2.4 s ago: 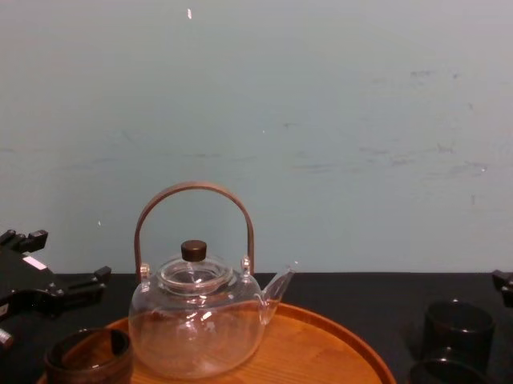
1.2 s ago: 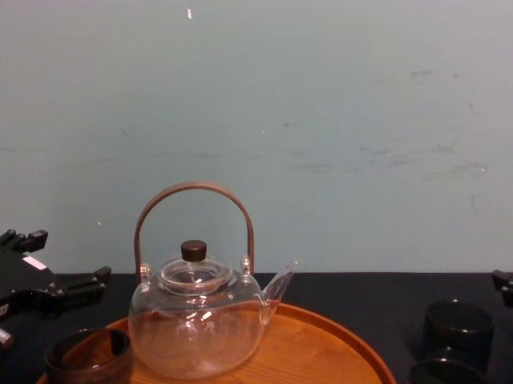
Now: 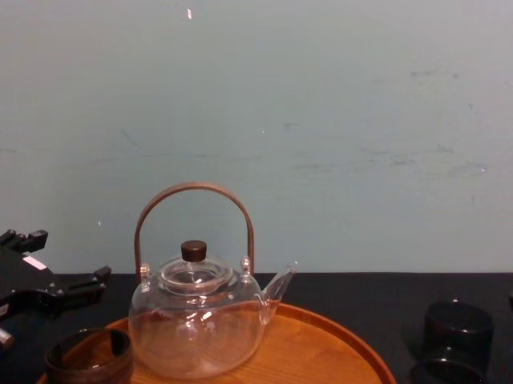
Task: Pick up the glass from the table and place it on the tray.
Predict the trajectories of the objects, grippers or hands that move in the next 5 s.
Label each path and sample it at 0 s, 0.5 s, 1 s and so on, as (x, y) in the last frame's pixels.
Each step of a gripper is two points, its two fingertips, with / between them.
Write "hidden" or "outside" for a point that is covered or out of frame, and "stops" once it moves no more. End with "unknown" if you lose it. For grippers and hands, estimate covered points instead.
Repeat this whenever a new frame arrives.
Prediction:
right gripper: outside outside outside outside outside outside outside (450, 382)/(470, 382) (438, 382)/(466, 378) (431, 382)/(465, 374) (429, 382)/(466, 371)

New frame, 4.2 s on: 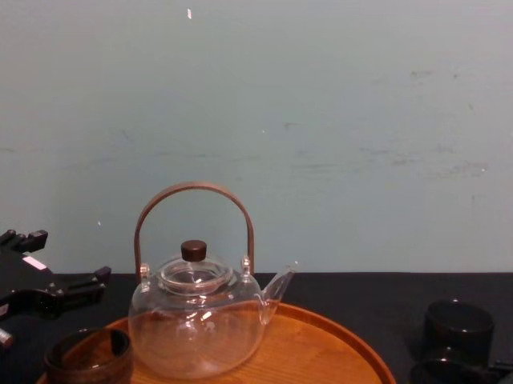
dark tinted glass: (448, 375) (450, 373) (453, 371) (457, 356) (420, 345) (364, 346) (323, 361) (300, 372) (296, 378) (298, 381) (299, 382)
right gripper: (433, 382)/(465, 376) (430, 382)/(466, 373) (428, 382)/(466, 370) (430, 373)/(469, 336) (397, 352)/(434, 315) (340, 358)/(377, 316) (292, 382)/(333, 346) (274, 382)/(314, 371) (271, 382)/(312, 382) stops

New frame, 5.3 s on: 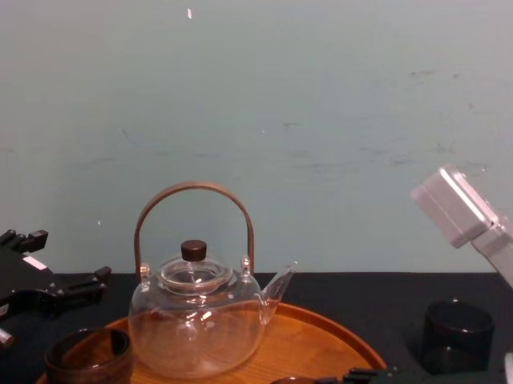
right gripper: (271, 382)/(316, 382) (314, 382)/(353, 382) (397, 382)/(425, 382) (499, 362)/(511, 328) (485, 359)/(511, 324) (473, 346)/(511, 316) (457, 339)/(499, 316) (442, 335)/(484, 316) (434, 333)/(475, 314) (427, 333)/(469, 314) (425, 333)/(467, 313)

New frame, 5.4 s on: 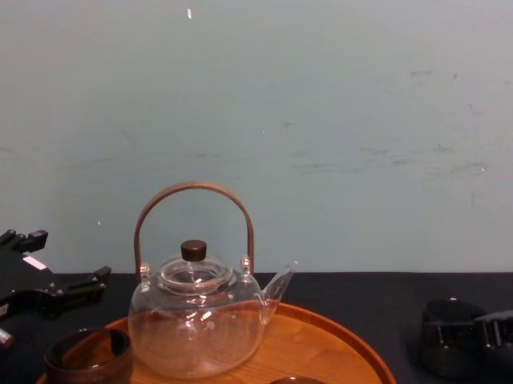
dark tinted glass: (454, 339) (449, 313) (445, 286) (403, 277) (360, 290) (350, 322) (341, 339) (334, 343) (330, 349) stops
right gripper: (424, 333)/(466, 313) (421, 307)/(464, 289) (418, 280)/(463, 265) (377, 270)/(422, 254) (334, 286)/(377, 267) (323, 318)/(365, 296) (315, 337)/(357, 312) (308, 341)/(349, 316) (303, 349)/(344, 324) (304, 352)/(345, 326) (305, 355)/(347, 329)

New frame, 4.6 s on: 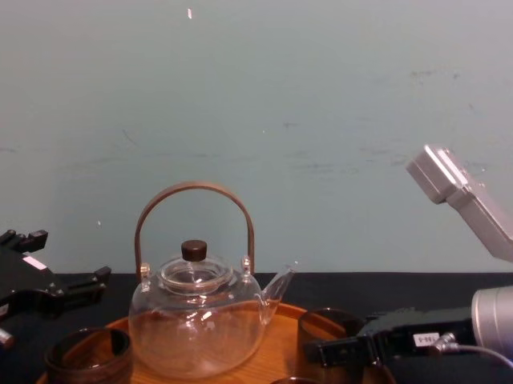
right gripper: (305, 352)/(345, 326) (304, 356)/(347, 328) (310, 356)/(353, 326) (349, 349)/(389, 321) (411, 328)/(452, 302) (458, 286)/(505, 269) (471, 291)/(511, 271) stops

